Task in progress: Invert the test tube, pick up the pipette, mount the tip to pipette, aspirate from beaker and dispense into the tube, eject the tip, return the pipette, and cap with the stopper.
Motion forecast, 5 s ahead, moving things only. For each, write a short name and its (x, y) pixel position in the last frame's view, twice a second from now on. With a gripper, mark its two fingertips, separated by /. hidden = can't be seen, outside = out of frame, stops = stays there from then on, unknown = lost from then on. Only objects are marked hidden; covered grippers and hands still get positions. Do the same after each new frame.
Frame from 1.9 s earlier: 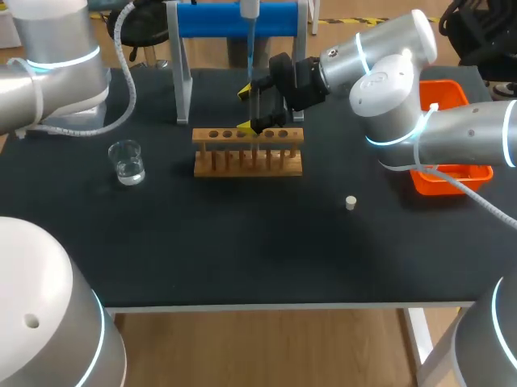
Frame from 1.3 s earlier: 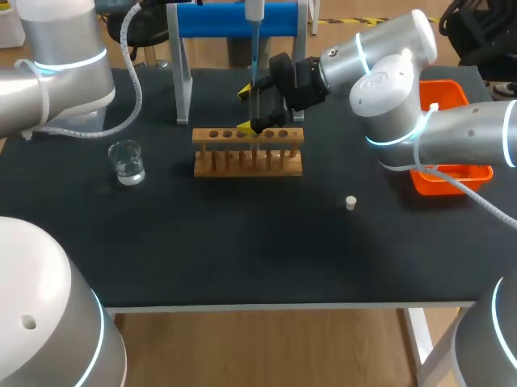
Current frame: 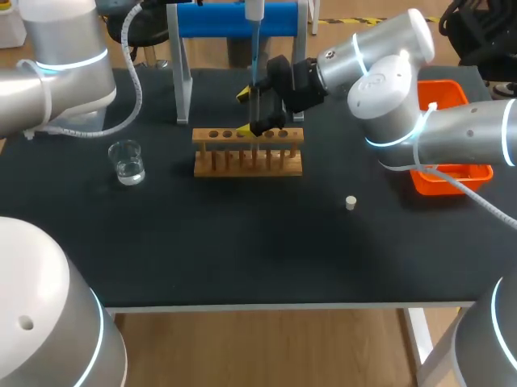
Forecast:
white pipette with blue tip: (254, 10) (254, 12) (254, 14) (254, 16) (253, 16) (253, 17) (253, 17) (255, 18) (254, 19) stops

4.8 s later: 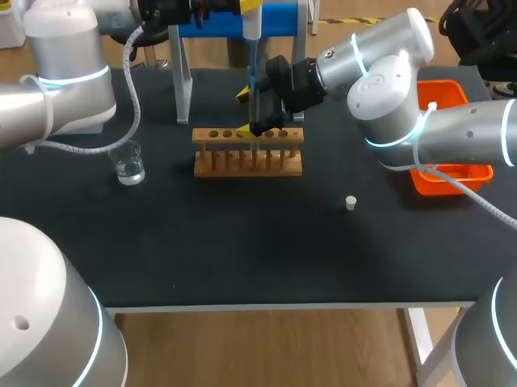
white pipette with blue tip: (252, 22) (254, 24) (255, 25) (255, 26) (257, 28) (259, 29) (260, 30) (260, 31) (260, 33) stops
robot's left gripper: outside outside outside/(266, 1) outside/(266, 2) outside/(269, 6) outside/(270, 6) outside/(271, 6) outside/(271, 8) (271, 4)/(271, 13) (272, 6)/(271, 16) (273, 9)/(272, 19)

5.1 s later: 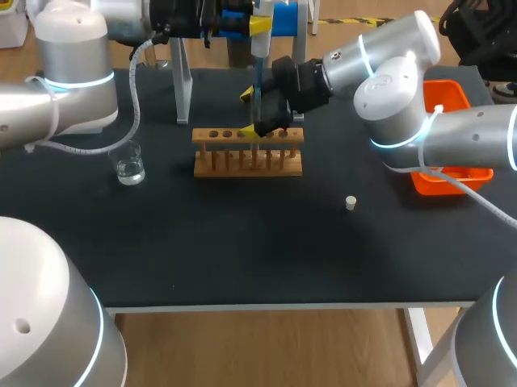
robot's right gripper: (240, 132)/(239, 103) (240, 132)/(239, 103) (240, 132)/(239, 103) (240, 132)/(239, 103) (240, 132)/(239, 103) (240, 132)/(239, 103) (240, 132)/(239, 103) (240, 132)/(239, 103) (240, 132)/(239, 102) (261, 126)/(261, 96) (287, 123)/(290, 93)

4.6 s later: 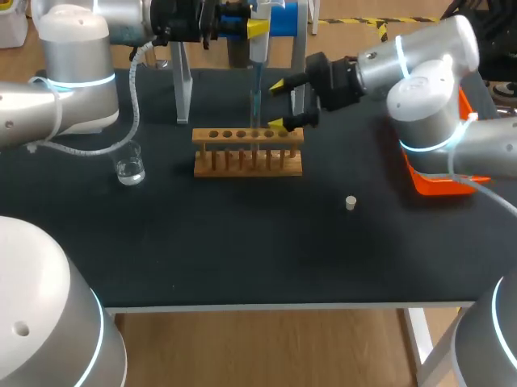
robot's right gripper: (268, 125)/(268, 95) (290, 122)/(293, 92) (297, 102)/(303, 72) (311, 60)/(318, 24) (317, 24)/outside outside outside outside outside outside outside

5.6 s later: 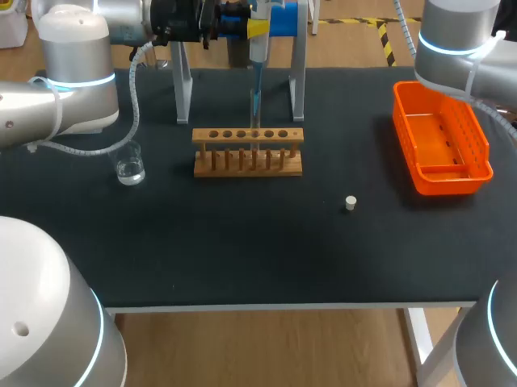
robot's right gripper: outside outside outside outside outside outside outside outside (325, 26)/outside (321, 83)/(318, 50) (289, 110)/(287, 80)

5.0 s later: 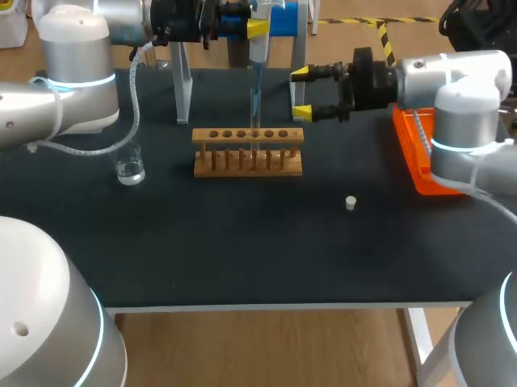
white pipette with blue tip: (259, 40) (259, 40) (259, 40) (259, 40) (259, 40) (259, 40) (259, 40) (260, 40) (261, 37) (262, 32) (265, 30)
robot's left gripper: (271, 14)/(270, 22) (271, 14)/(270, 22) (271, 14)/(270, 22) (271, 14)/(270, 22) (271, 14)/(270, 22) (271, 14)/(270, 22) (271, 14)/(270, 22) (271, 14)/(270, 22) (272, 9)/(271, 18) (275, 4)/(274, 13) outside/(278, 8)
robot's right gripper: (289, 110)/(287, 80) (268, 112)/(266, 84) (252, 121)/(249, 93) (242, 126)/(241, 98) (237, 130)/(237, 101) (235, 132)/(236, 103) stops

